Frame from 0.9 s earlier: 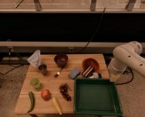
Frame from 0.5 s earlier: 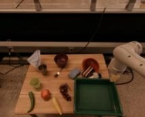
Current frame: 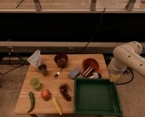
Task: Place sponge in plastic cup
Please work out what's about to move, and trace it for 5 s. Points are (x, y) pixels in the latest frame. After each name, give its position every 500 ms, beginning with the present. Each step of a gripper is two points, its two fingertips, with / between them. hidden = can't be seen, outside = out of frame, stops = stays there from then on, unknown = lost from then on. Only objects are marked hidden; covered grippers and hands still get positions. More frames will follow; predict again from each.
robot's right gripper: (111, 83)/(107, 70) (111, 83)/(107, 70) (111, 83)/(107, 70) (109, 82)/(105, 69) (99, 75)/(94, 64) (91, 73)/(85, 63) (85, 74)/(78, 65) (81, 74)/(74, 65) (79, 74)/(71, 67) (78, 76)/(70, 69) (78, 76)/(72, 71)

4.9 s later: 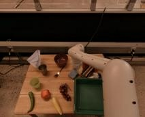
blue sponge: (74, 74) (72, 74) (70, 74) (69, 75) (68, 75) (58, 76) (47, 78) (36, 81) (33, 82) (35, 81) (37, 82)
robot's right gripper: (79, 76)/(72, 71) (76, 74)/(74, 73) (72, 73)/(71, 73) (70, 74)/(70, 74) (70, 75)/(69, 74) (61, 75)/(60, 74) (47, 76)/(47, 75) (37, 80)/(36, 79) (38, 82)/(30, 81) (44, 80)/(29, 78) (45, 80)/(29, 78)

